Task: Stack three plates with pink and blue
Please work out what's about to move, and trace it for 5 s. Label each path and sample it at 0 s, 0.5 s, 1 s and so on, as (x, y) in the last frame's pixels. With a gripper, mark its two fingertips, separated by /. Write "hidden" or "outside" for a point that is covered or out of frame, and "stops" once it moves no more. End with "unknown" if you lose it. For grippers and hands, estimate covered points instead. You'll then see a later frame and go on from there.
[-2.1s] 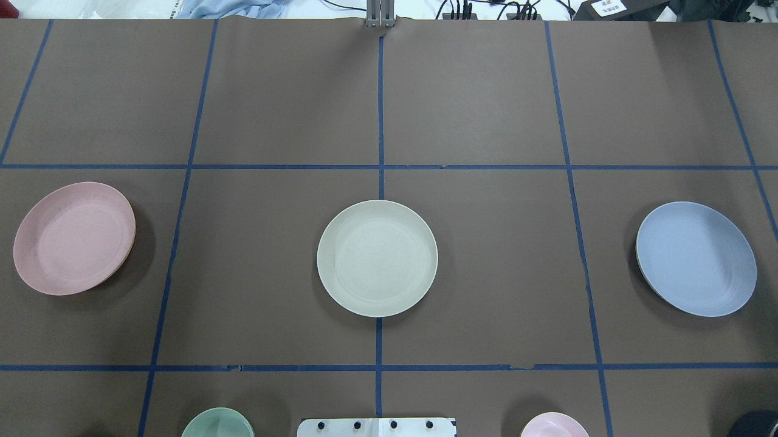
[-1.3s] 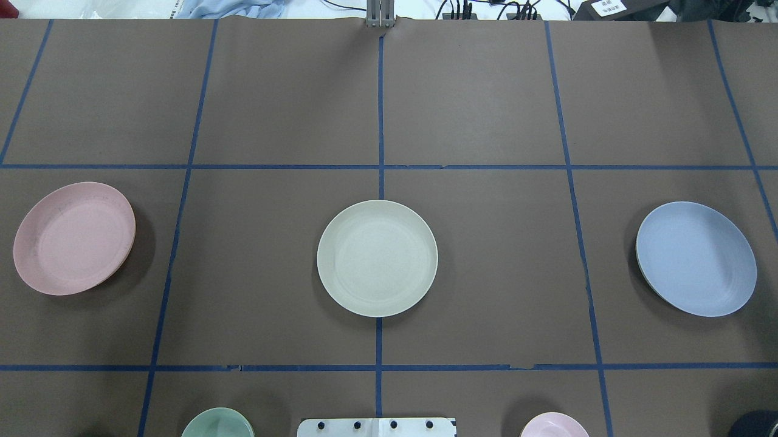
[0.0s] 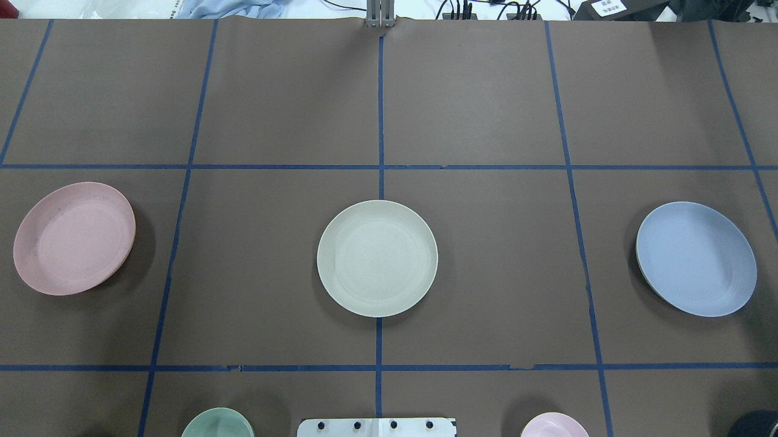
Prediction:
pink plate: (74, 238) (74, 238) (74, 238) (74, 238) (74, 238) (70, 248) (90, 240) (139, 225) (236, 233) (333, 240) (372, 249)
robot's left gripper: outside outside outside/(15, 230) (2, 227)/(32, 240) (11, 231)/(34, 241) (26, 235)/(33, 238) (40, 225)/(43, 226) (76, 208)/(78, 208) (167, 210)/(169, 210) (288, 239)/(290, 238) (317, 249)/(319, 249)

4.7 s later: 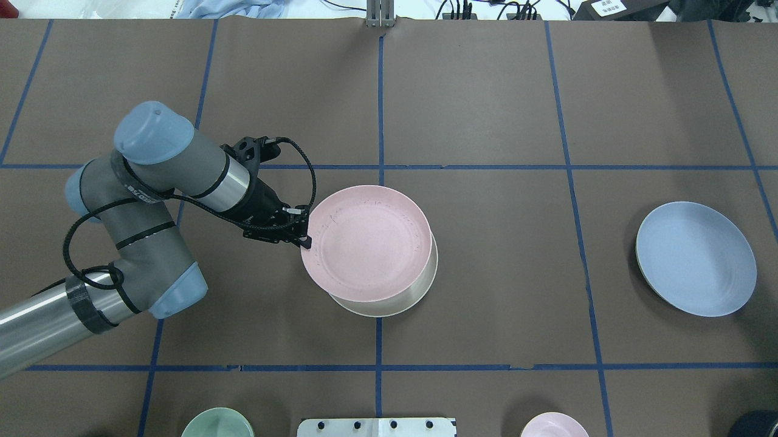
pink plate: (367, 243) (374, 252) (379, 259) stops
blue plate: (695, 259) (695, 259) (695, 259) (695, 259) (695, 259) (695, 259) (688, 251) (657, 224) (581, 195) (479, 210) (404, 235)
robot's left gripper: (305, 243)/(307, 242) (318, 251)/(322, 251) (317, 247)/(335, 244) (305, 234)/(340, 227) (300, 234)/(336, 227) (298, 234)/(334, 227) (297, 234)/(332, 228) (293, 230)/(328, 223) (237, 215)/(269, 213) (181, 199)/(211, 201) (174, 198)/(204, 200)
robot's right gripper: outside outside (770, 206)/outside (753, 224)/outside (736, 221)/(771, 215) (712, 232)/(744, 227) (716, 233)/(726, 232) (708, 219)/(710, 219) (640, 197)/(641, 197) (530, 213)/(532, 214) (450, 254)/(452, 255)

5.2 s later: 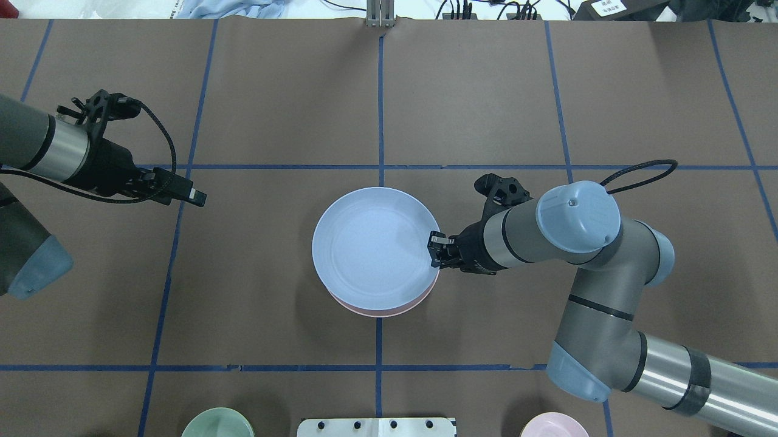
robot's left gripper: (173, 199)/(203, 201) (173, 199)/(203, 201) (173, 199)/(204, 201) (156, 196)/(187, 201) (75, 182)/(103, 196) outside outside outside stops
robot's right gripper: (435, 262)/(437, 263) (433, 269)/(435, 270) (426, 266)/(447, 274) (470, 238)/(511, 256) (610, 203)/(652, 209) (761, 192)/outside outside outside outside outside outside

